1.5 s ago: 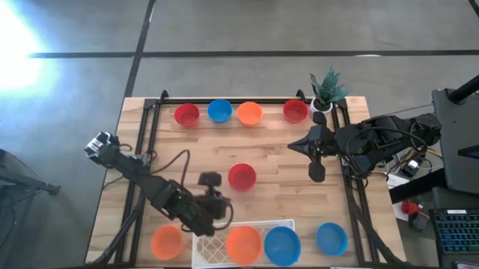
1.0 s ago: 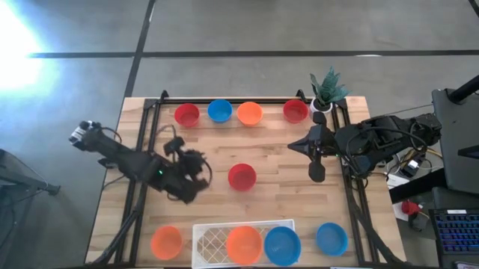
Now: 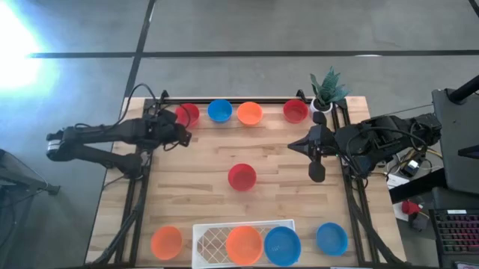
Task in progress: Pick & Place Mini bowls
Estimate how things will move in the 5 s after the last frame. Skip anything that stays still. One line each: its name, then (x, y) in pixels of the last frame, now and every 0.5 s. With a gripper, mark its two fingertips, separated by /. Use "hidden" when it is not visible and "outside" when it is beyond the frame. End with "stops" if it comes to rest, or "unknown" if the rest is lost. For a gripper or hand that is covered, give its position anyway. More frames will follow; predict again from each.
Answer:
robot's left gripper: (174, 123)/(177, 124) (179, 121)/(182, 122) (185, 125)/(186, 127) (183, 127)/(183, 129) (185, 126)/(185, 129) (185, 123)/(185, 126) (187, 122)/(188, 125) (189, 123)/(190, 125) (188, 123)/(188, 126) stops

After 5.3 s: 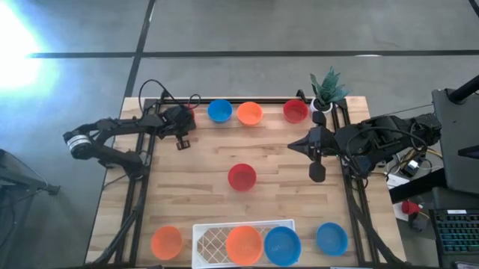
red mini bowl: (183, 114) (185, 119) (188, 128) (197, 156) (205, 183) (210, 207) (205, 225) (205, 235) (206, 237) stops
robot's left gripper: (185, 127)/(185, 127) (182, 128)/(182, 128) (191, 142)/(191, 142) (198, 173)/(198, 173) (203, 203)/(203, 203) (206, 228)/(206, 228) (201, 245)/(201, 245) (202, 258)/(202, 258) stops

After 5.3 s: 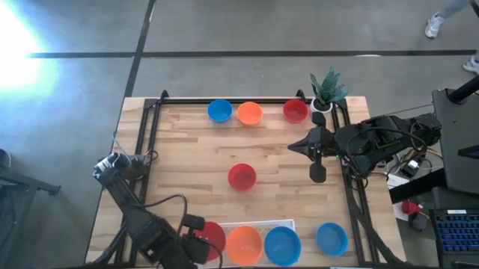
robot's left gripper: (200, 252)/(199, 257) (208, 212)/(208, 216) (205, 210)/(205, 214) (206, 216)/(206, 220) (210, 191)/(210, 195) (202, 169)/(203, 173) (197, 162)/(198, 166) stops
robot's right gripper: (288, 148)/(288, 148) (288, 148)/(288, 148) (288, 148)/(288, 148) (288, 148)/(288, 148) (290, 140)/(290, 140) (304, 148)/(304, 148) (317, 186)/(318, 186) (329, 213)/(329, 213) (325, 227)/(325, 227) (326, 224)/(326, 224) (330, 228)/(331, 225)

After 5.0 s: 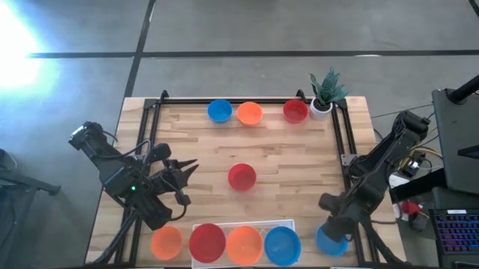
blue mini bowl: (332, 239) (332, 239) (332, 239) (331, 239) (330, 241) (329, 243) (329, 245) (326, 232) (302, 232) (292, 243) (287, 246)
robot's right gripper: (330, 228)/(331, 225) (329, 227)/(328, 224) (329, 227)/(328, 224) (329, 226)/(328, 223) (327, 226)/(327, 224) (327, 229)/(327, 229) (327, 230)/(327, 230) (326, 216)/(326, 216) (303, 217)/(303, 217) (294, 227)/(294, 227) (288, 224)/(288, 224)

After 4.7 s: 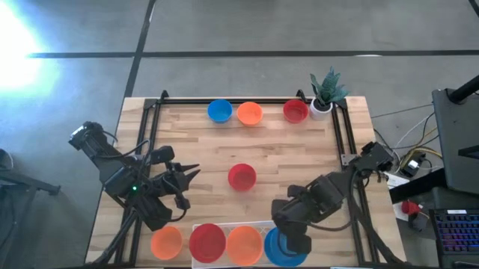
robot's left gripper: (199, 165)/(200, 169) (199, 165)/(200, 169) (199, 165)/(200, 169) (199, 165)/(200, 169) (199, 165)/(200, 169) (198, 179)/(198, 183) (182, 207)/(181, 211) (174, 215)/(174, 219) (172, 220)/(171, 224) (173, 225)/(172, 229) (174, 226)/(173, 229)
robot's right gripper: (290, 227)/(290, 227) (288, 225)/(288, 225) (289, 226)/(289, 226) (287, 227)/(287, 225) (290, 232)/(289, 226) (284, 217)/(283, 213) (284, 209)/(283, 206) stops

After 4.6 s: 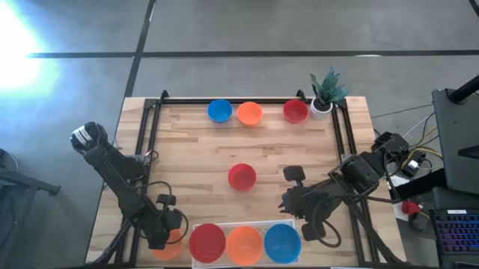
orange mini bowl: (167, 243) (167, 244) (167, 245) (170, 235) (185, 215) (206, 213) (227, 228) (236, 235) (238, 236) (240, 237) (242, 238)
robot's left gripper: (173, 226)/(172, 230) (174, 226)/(173, 229) (174, 232)/(174, 232) (171, 219)/(171, 219) (181, 195)/(181, 195) (207, 191)/(207, 191) (232, 209)/(232, 209) (240, 220)/(240, 220) stops

